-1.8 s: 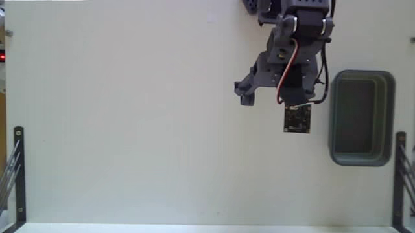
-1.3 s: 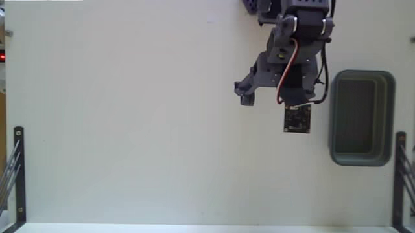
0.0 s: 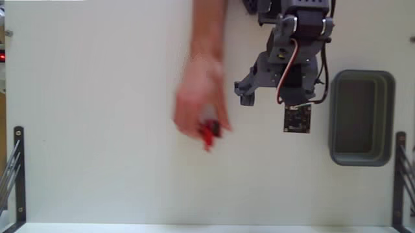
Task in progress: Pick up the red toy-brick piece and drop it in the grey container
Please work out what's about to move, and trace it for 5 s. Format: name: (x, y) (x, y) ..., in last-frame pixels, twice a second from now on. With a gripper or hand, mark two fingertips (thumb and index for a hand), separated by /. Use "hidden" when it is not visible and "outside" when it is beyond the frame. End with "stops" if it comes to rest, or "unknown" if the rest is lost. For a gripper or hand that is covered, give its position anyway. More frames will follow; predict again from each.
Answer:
red toy-brick piece: (209, 133) (223, 140) stops
human hand: (229, 129)/(203, 138) (217, 111)/(195, 125) outside outside outside outside outside outside outside outside outside

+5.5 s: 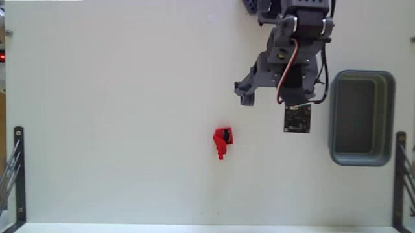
gripper: (282, 99)/(283, 45) (282, 99)/(283, 45) (282, 99)/(283, 45) (282, 99)/(283, 45) (282, 99)/(283, 45) (282, 99)/(283, 45) (275, 98)/(279, 45) (260, 96)/(272, 45) (256, 95)/(270, 45) (256, 95)/(270, 45) (253, 104)/(267, 54)

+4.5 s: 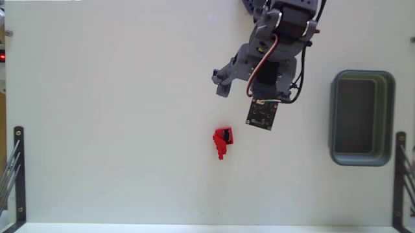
gripper: (256, 95)/(270, 45) (253, 104)/(267, 54) (247, 120)/(262, 69) (242, 138)/(257, 86) (237, 154)/(252, 102) (234, 165)/(249, 112) (234, 166)/(249, 114) (236, 157)/(251, 105) (236, 156)/(251, 103) (236, 154)/(251, 102) (236, 152)/(250, 102)

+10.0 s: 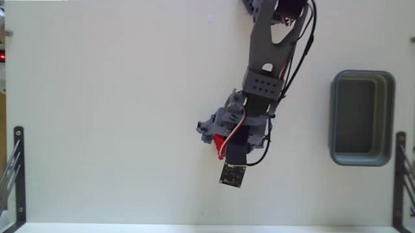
gripper: (235, 151)/(248, 108) (235, 152)/(247, 110) (235, 152)/(246, 113) (234, 152)/(245, 116) (234, 152)/(244, 118) (234, 152)/(243, 121) (234, 153)/(242, 124) (234, 153)/(241, 127) (234, 153)/(241, 130) (234, 153)/(240, 133) (234, 153)/(239, 136)

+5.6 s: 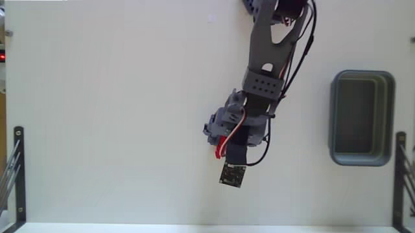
red toy-brick piece: (224, 142) (224, 142) (224, 141) (225, 146) (226, 152) (226, 154) (245, 157) (267, 160) (302, 155) (334, 147) (350, 140)
gripper: (234, 153)/(239, 137) (234, 153)/(239, 137) (234, 152)/(239, 136) (235, 155)/(240, 138) (237, 162)/(242, 144) (238, 165)/(243, 146) (247, 167)/(251, 148) (280, 168)/(280, 149) (318, 165)/(314, 145) (354, 151)/(346, 132) (381, 137)/(369, 119)

